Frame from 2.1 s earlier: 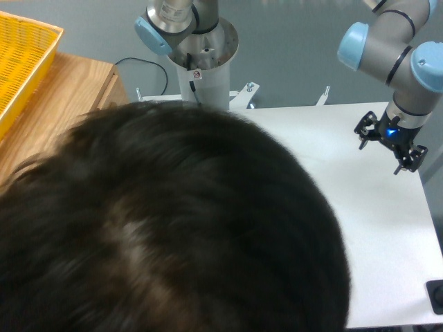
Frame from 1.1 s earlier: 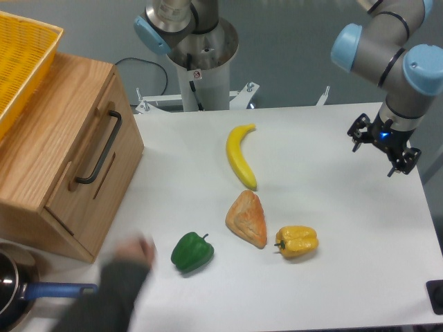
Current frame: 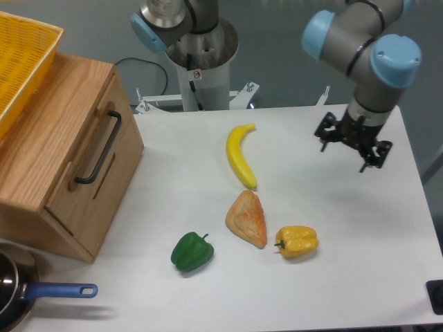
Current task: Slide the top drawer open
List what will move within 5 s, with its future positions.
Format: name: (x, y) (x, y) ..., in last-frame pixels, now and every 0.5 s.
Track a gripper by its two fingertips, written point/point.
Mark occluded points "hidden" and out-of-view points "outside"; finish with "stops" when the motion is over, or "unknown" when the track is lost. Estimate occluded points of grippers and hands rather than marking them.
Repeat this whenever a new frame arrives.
gripper: (363, 170)/(327, 151) (306, 157)/(271, 137) (263, 137)/(227, 116) (221, 141)/(183, 121) (190, 146)/(151, 127) (160, 147)/(119, 129) (140, 151)/(98, 133) (138, 157)/(97, 140) (135, 158)/(94, 142) stops

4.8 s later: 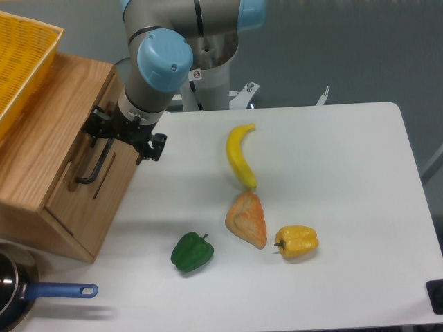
wooden drawer with black handle: (44, 147) (44, 147) (45, 147) (49, 148) (54, 150) (64, 152) (74, 155) (85, 158) (98, 161) (113, 165) (125, 168)
gripper: (136, 160)/(95, 144) (139, 161)/(99, 145) (147, 162)/(107, 147) (148, 162)/(107, 148) (156, 163)/(115, 149) (166, 164)/(126, 149) (178, 164)/(138, 149) (191, 165)/(151, 151) (204, 167)/(164, 154) (219, 167)/(179, 155) (234, 165)/(193, 153)

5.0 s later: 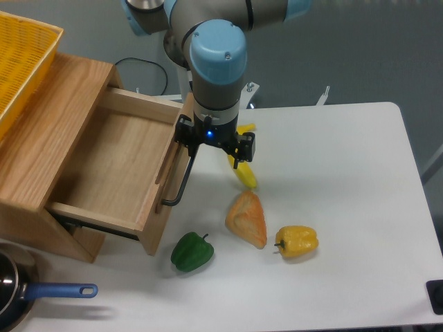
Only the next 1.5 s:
gripper: (234, 165)/(193, 153) (239, 162)/(198, 151) (244, 153)/(202, 143) (271, 154)/(228, 143)

